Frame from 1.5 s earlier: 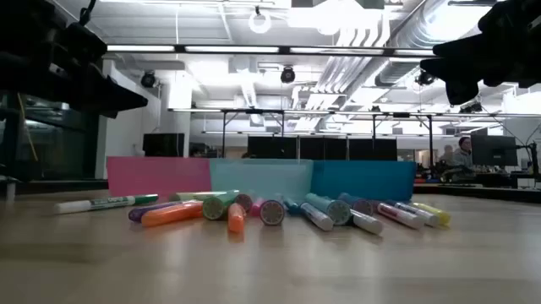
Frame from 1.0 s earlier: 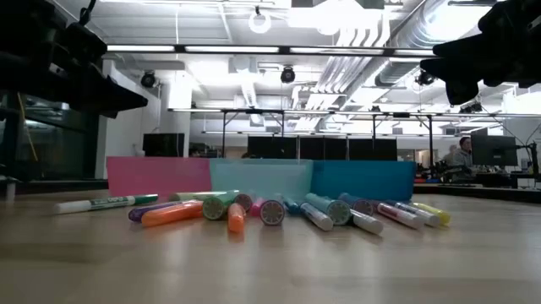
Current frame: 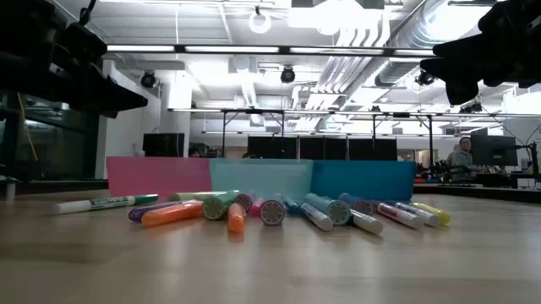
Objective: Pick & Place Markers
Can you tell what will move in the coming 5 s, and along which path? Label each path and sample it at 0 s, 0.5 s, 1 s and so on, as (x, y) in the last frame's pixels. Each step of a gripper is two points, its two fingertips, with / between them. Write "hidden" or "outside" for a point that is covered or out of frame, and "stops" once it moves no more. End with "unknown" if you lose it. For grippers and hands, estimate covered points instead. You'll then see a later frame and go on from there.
robot's right gripper: (434, 48)/(422, 61) (434, 48)/(422, 61) (434, 48)/(422, 61) (434, 49)/(422, 60) (428, 53)/(420, 73) (432, 92)/(432, 113) (438, 128)/(452, 142) (421, 144)/(441, 152) (398, 165)/(425, 169) (410, 183)/(442, 185) (413, 197)/(446, 198)

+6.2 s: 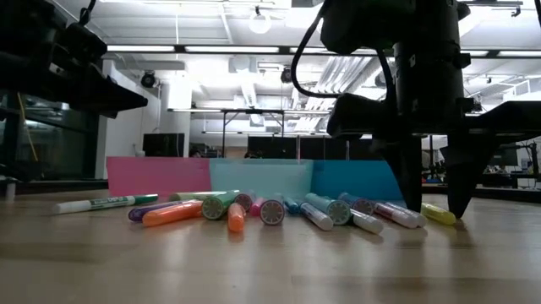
yellow highlighter: (434, 212) (441, 213) (454, 214) (460, 200) (419, 161) (343, 131) (291, 122) (287, 142) (284, 161) (281, 173) hidden
robot's right gripper: (429, 225)/(469, 227) (438, 225)/(463, 226) (464, 225)/(470, 225) (468, 215)/(474, 215) (411, 153)/(415, 153) (330, 124)/(332, 124) (288, 124)/(289, 124) (270, 158)/(271, 158) (279, 178)/(279, 178) (280, 178)/(280, 176) (282, 156)/(287, 152)

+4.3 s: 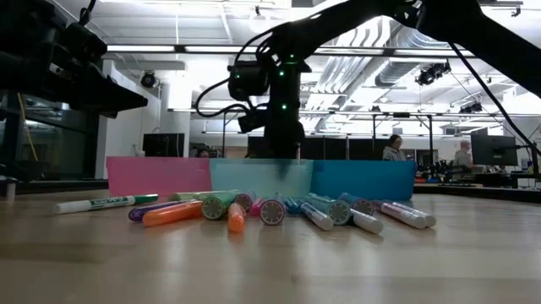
white marker with dark blue label: (411, 213) (411, 213) (411, 213) (411, 213) (411, 213) (411, 213) (414, 213) (429, 214) (435, 215) stops
robot's right gripper: (280, 178)/(280, 176) (281, 169)/(282, 166) (291, 144)/(300, 142) (310, 136)/(323, 134) (336, 131)/(353, 127) (386, 158)/(410, 156) (393, 193)/(420, 193) (400, 202)/(429, 201) (413, 207)/(447, 206) (417, 232)/(455, 230) (407, 232)/(444, 231)

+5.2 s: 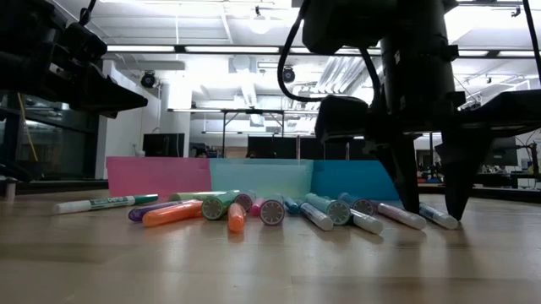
white marker with dark blue label: (434, 214) (429, 214) (427, 214) (407, 185) (387, 160) (377, 151) (368, 145) (363, 155) hidden hidden hidden
robot's right gripper: (403, 231)/(436, 231) (412, 230)/(418, 230) (419, 227)/(423, 227) (404, 193)/(407, 193) (369, 142)/(371, 142) (366, 143)/(367, 143) (364, 145)/(363, 145) (363, 164)/(363, 164) (360, 174)/(359, 174) (361, 174)/(359, 173) (367, 152)/(372, 151)

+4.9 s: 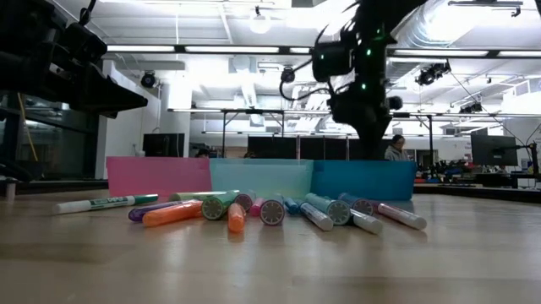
white marker with red cap: (398, 215) (398, 215) (398, 215) (398, 215) (398, 215) (402, 215) (419, 215) (427, 212) (424, 185) (403, 139) (388, 127)
robot's right gripper: (368, 156)/(372, 154) (372, 141)/(382, 142) (386, 158)/(401, 159) (374, 193)/(398, 196) (380, 226)/(407, 228) (388, 232)/(411, 233) (418, 231)/(424, 230) (423, 226)/(427, 225) (414, 185)/(417, 185) (391, 132)/(393, 132) (373, 132)/(374, 132)

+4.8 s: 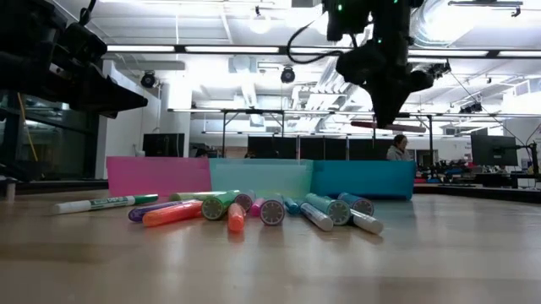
thick blue-purple marker: (356, 204) (356, 204) (356, 204) (356, 204) (356, 204) (356, 204) (356, 204) (356, 204) (356, 204) (356, 204) (384, 205)
robot's right gripper: (383, 129)/(384, 129) (366, 134)/(366, 134) (359, 160)/(358, 160) (356, 172)/(355, 171) (359, 169)/(357, 167) (360, 156)/(368, 156) (367, 148)/(381, 150) (350, 155)/(369, 160) (349, 179)/(370, 183) (332, 177)/(371, 186) (349, 207)/(389, 210)

